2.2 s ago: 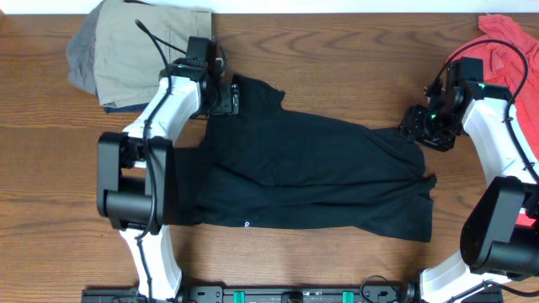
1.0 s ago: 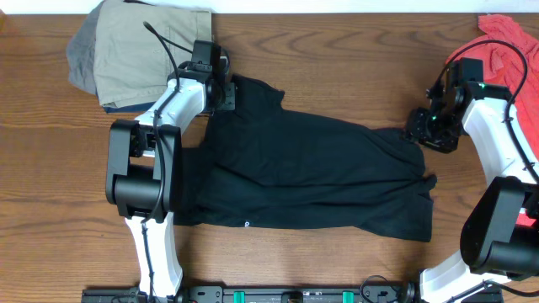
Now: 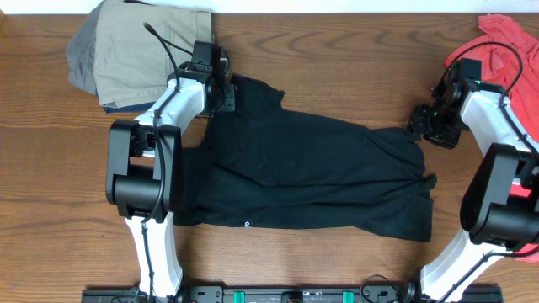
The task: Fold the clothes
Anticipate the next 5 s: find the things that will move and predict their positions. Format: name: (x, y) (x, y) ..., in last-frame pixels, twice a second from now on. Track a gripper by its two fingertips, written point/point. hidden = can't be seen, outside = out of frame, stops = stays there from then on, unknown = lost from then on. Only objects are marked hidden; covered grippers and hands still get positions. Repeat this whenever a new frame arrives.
black shirt: (299, 172) (299, 172) (299, 172) (300, 174) (301, 180) (302, 190) (304, 192) (303, 196) stops
left gripper: (234, 86)/(234, 108) (234, 86)/(234, 108) (236, 93)/(236, 99) (231, 98)/(230, 104) (217, 122)/(215, 126) (204, 146)/(200, 149) (203, 162)/(198, 166) (202, 182)/(196, 184) (206, 190)/(171, 193) (214, 174)/(179, 175) (242, 185)/(210, 185)
right gripper: (409, 131)/(427, 141) (402, 133)/(420, 143) (406, 134)/(413, 139) (414, 132)/(420, 137) (425, 137)/(431, 141) (437, 146)/(442, 150) (443, 151)/(448, 155) (434, 169)/(439, 174) (419, 168)/(452, 191) (408, 168)/(436, 180) (378, 178)/(406, 189)

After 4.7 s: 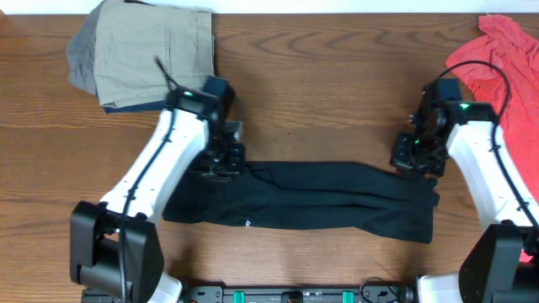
black shirt: (302, 197) (302, 197) (298, 200) (295, 200) (294, 200) (294, 200) (294, 200) (293, 200) (293, 200) (301, 194) (329, 183)
left gripper: (238, 175)/(206, 175) (245, 192)/(213, 192) (223, 199)/(196, 202) (214, 195)/(187, 199) (220, 167)/(218, 187) (222, 160)/(226, 184) stops
right gripper: (394, 166)/(423, 178) (368, 187)/(395, 197) (374, 194)/(401, 205) (381, 176)/(410, 185) (404, 171)/(435, 195) (411, 175)/(442, 201) (414, 179)/(443, 203) (415, 186)/(437, 205) (413, 195)/(425, 207) (424, 186)/(429, 193) (453, 154)/(457, 161)

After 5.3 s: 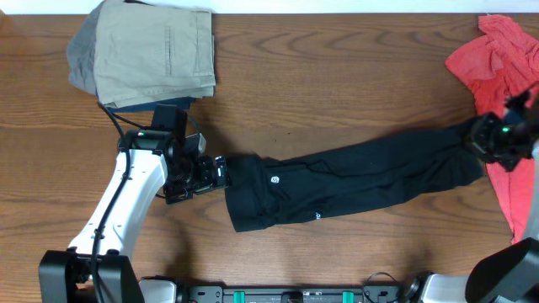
black shirt: (350, 178) (331, 183) (323, 185) stops
left gripper: (222, 160)/(226, 184) (222, 160)/(226, 184) (222, 160)/(226, 184) (222, 160)/(226, 184) (222, 160)/(226, 184) (222, 160)/(226, 184) (222, 160)/(226, 184) (222, 160)/(226, 184) (222, 160)/(226, 184) (236, 162)/(235, 184) (250, 164)/(244, 185)
right gripper: (471, 136)/(475, 144) (410, 147)/(415, 153) (377, 162)/(389, 168) (355, 171)/(377, 178) (382, 175)/(406, 183) (355, 194)/(377, 202) (355, 161)/(376, 167) (350, 176)/(371, 183) (349, 145)/(376, 153) (393, 138)/(426, 156) (427, 133)/(466, 158)

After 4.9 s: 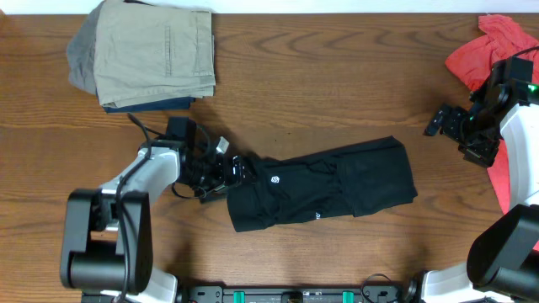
black shirt: (320, 183) (323, 183) (339, 183) (297, 184) (285, 184) (294, 182) (298, 183) (299, 183) (300, 184) (301, 184) (305, 185)
left gripper: (247, 163)/(242, 184) (262, 168)/(253, 187) (263, 184)/(259, 190) (225, 176)/(222, 182) (234, 168)/(232, 174) (272, 164)/(270, 170) (300, 175)/(295, 179) (316, 181)/(306, 184) (322, 183)/(295, 186) (285, 165)/(269, 183) (296, 175)/(270, 181)
right gripper: (428, 133)/(466, 158) (426, 134)/(465, 158) (418, 140)/(455, 163) (410, 149)/(447, 172) (397, 155)/(433, 174) (382, 157)/(418, 173) (377, 158)/(413, 172) (375, 156)/(412, 171) stops

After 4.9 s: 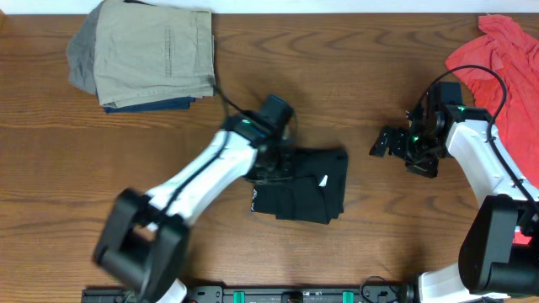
black shirt: (301, 184) (320, 187) (320, 185) (320, 185) (323, 185) (331, 183) (344, 185) stops
left gripper: (290, 173)/(263, 179) (321, 186)/(298, 189) (303, 179)/(277, 184) (274, 149)/(274, 173) (276, 150)/(276, 175) (278, 151)/(278, 178) (275, 149)/(274, 174) (313, 176)/(300, 192) (320, 186)/(308, 201) (321, 167)/(314, 187) (314, 163)/(310, 185)
right gripper: (372, 154)/(408, 170) (372, 154)/(408, 170) (371, 157)/(403, 172) (358, 158)/(385, 167) (350, 168)/(372, 174) (347, 175)/(367, 179) (377, 152)/(399, 162) (375, 152)/(398, 162) (375, 151)/(398, 162) (372, 162)/(395, 172) (375, 160)/(402, 172)

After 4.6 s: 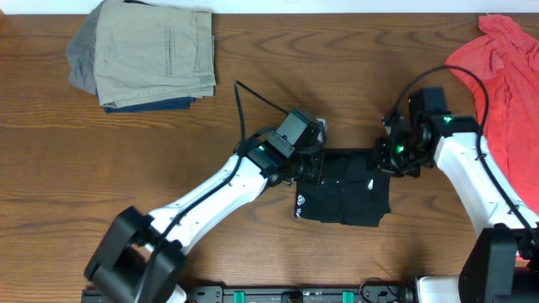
black shirt: (344, 187) (340, 187) (337, 186) (335, 186) (337, 187) (338, 187) (287, 143) (241, 89) (220, 59) (214, 42) (210, 29)
left gripper: (321, 162)/(316, 183) (312, 164)/(308, 186) (303, 165)/(300, 189) (299, 166)/(297, 191) (314, 167)/(311, 189) (307, 177)/(305, 186) (255, 132)/(253, 138) (222, 87)/(221, 94) (215, 69)/(213, 77) (212, 53)/(211, 61) (209, 41)/(208, 49)
right gripper: (371, 165)/(395, 174) (376, 159)/(403, 172) (380, 154)/(412, 169) (388, 150)/(422, 168) (406, 153)/(441, 177) stops

